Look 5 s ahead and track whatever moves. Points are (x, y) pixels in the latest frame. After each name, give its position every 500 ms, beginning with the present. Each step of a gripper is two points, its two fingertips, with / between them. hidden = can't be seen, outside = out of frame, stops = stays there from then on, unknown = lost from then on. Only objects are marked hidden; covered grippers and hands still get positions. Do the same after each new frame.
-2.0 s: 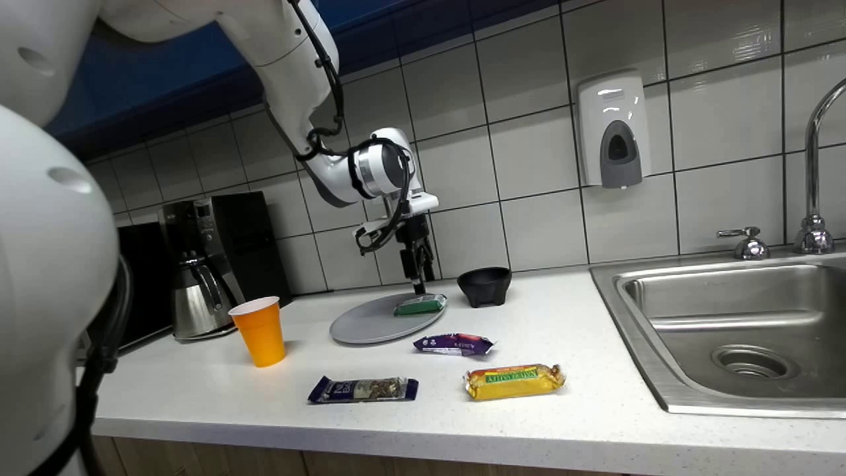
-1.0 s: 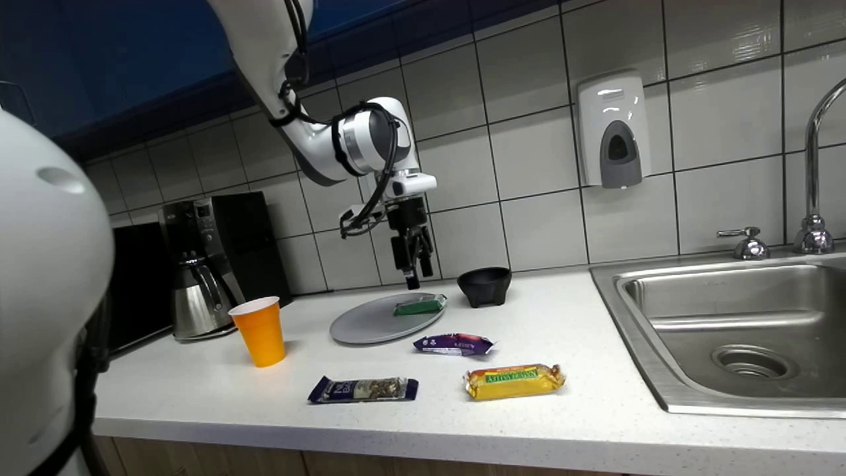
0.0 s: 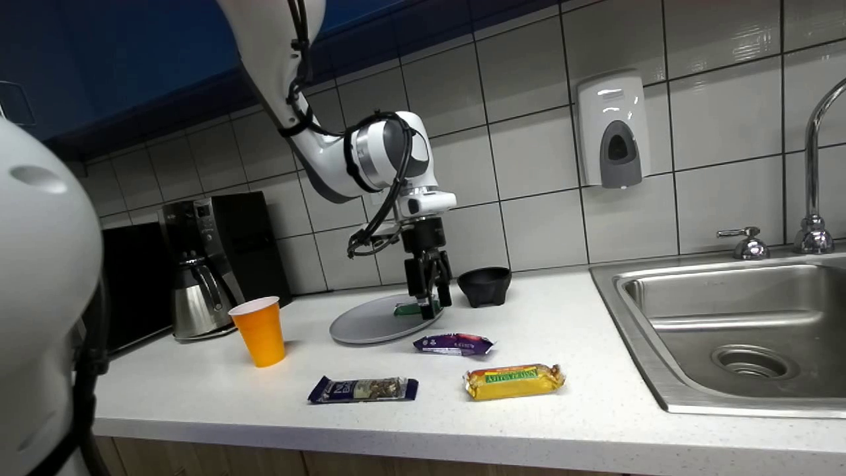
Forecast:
purple snack bar: (453, 345) (453, 345) (453, 345) (453, 345) (453, 345) (453, 345) (453, 345) (455, 341) (453, 331) (445, 312) (432, 303)
gripper: (432, 318)/(445, 306) (436, 326)/(448, 314) (435, 326)/(448, 314) (437, 330)/(450, 318) (441, 338)/(453, 324) (443, 346)/(455, 331) (446, 350)/(456, 335) (452, 348)/(455, 342) (452, 338)/(454, 335) (443, 318)/(445, 315) (430, 308)/(431, 305)

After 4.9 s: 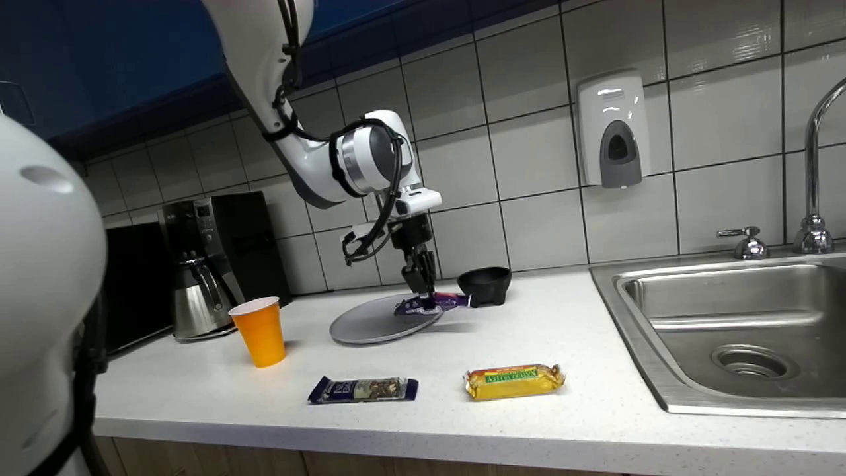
purple snack bar: (434, 303) (425, 303) (419, 308) stops
gripper: (431, 309)/(432, 305) (424, 308)/(425, 305) (417, 312)/(418, 309) (416, 314)/(417, 310) (403, 306)/(406, 294) (393, 297)/(395, 283) (389, 298)/(392, 284) (389, 299)/(391, 285) (389, 295)/(391, 280) (394, 295)/(398, 279) (419, 303)/(422, 285)

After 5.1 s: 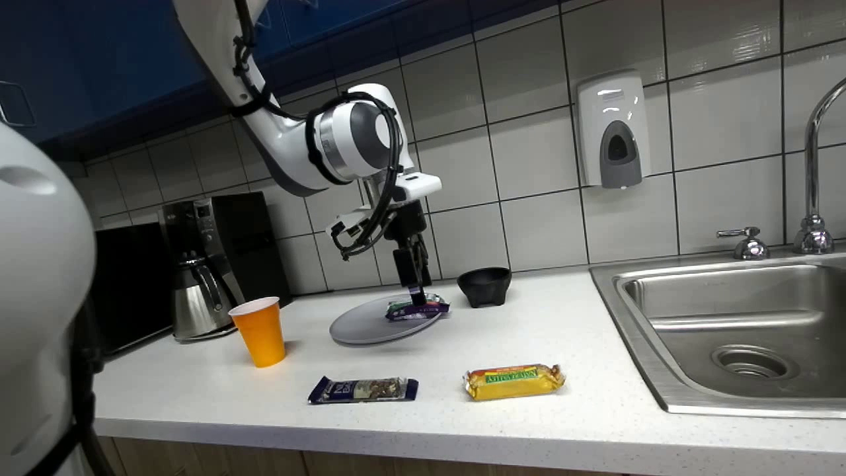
gripper: (422, 304)/(425, 286) (444, 312)/(447, 291) (469, 324)/(470, 300) (492, 343)/(492, 314) (499, 364)/(495, 333) (511, 388)/(504, 355) (518, 401)/(510, 366) stops

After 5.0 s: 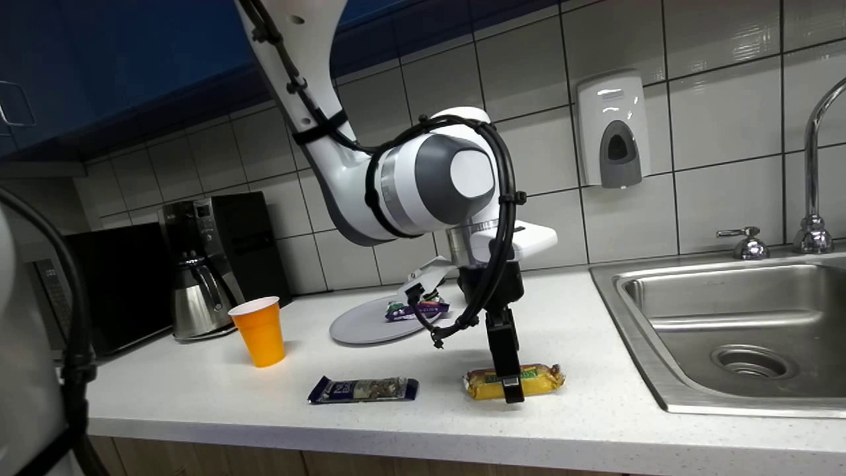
yellow granola bar: (514, 382) (513, 378) (510, 376) (497, 359) (480, 335) (464, 322) (445, 313) (426, 307) (414, 307) (411, 313) (408, 317)
gripper: (517, 401)/(508, 367) (517, 396)/(511, 375) (516, 390)/(511, 376) (502, 376)/(496, 363) (486, 346)/(480, 335) (469, 330)/(464, 321) (449, 324)/(444, 316) (426, 315)/(423, 307) (415, 312)/(412, 305) (412, 320)/(410, 313) (412, 325)/(410, 315)

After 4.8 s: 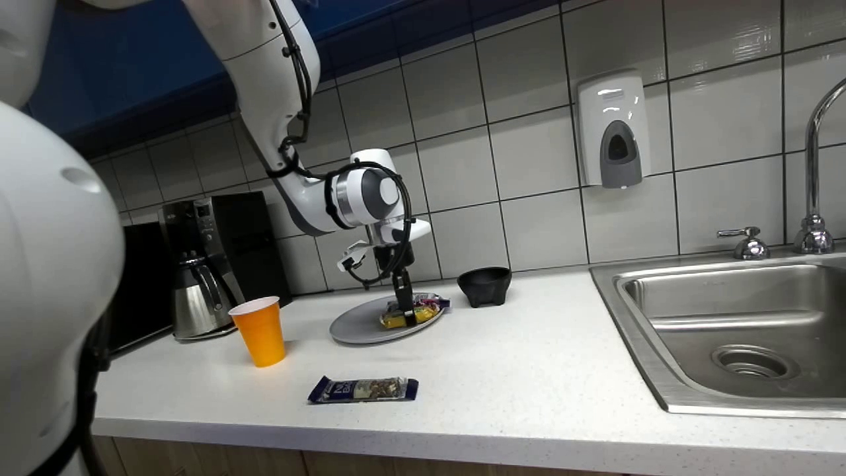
gripper: (412, 324)/(410, 317) (412, 323)/(408, 308) (409, 307)/(404, 293) (402, 304)/(395, 290) (394, 310)/(384, 296) (390, 316)/(379, 301) (390, 316)/(379, 301) (389, 318)/(380, 303) (374, 321)/(371, 305) (357, 326)/(357, 309) (354, 339)/(359, 319)

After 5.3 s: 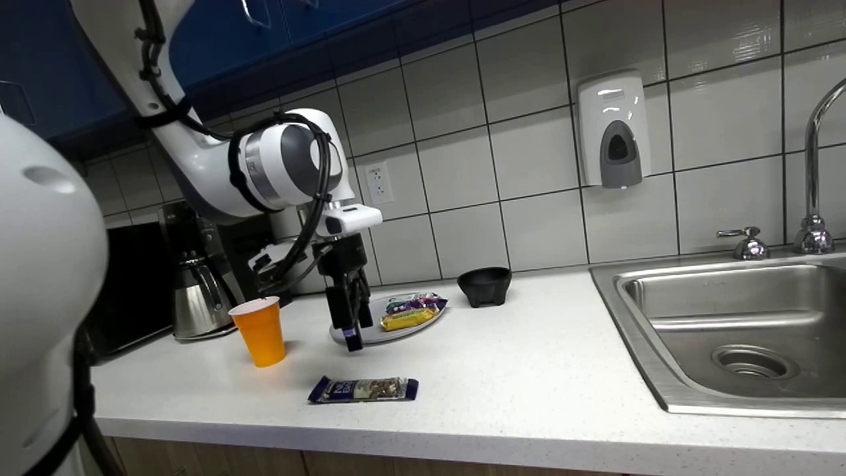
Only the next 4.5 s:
dark blue nut bar: (364, 390) (364, 390) (364, 390) (364, 390) (364, 390) (364, 389) (365, 387) (366, 384) (367, 364) (369, 333)
gripper: (358, 347)/(365, 327) (358, 361)/(367, 338) (352, 374)/(362, 351) (347, 389)/(360, 364) (347, 396)/(362, 371) (350, 394)/(364, 369) (357, 393)/(363, 381) (358, 391)/(363, 382) (362, 366)/(366, 357) (364, 335)/(367, 328)

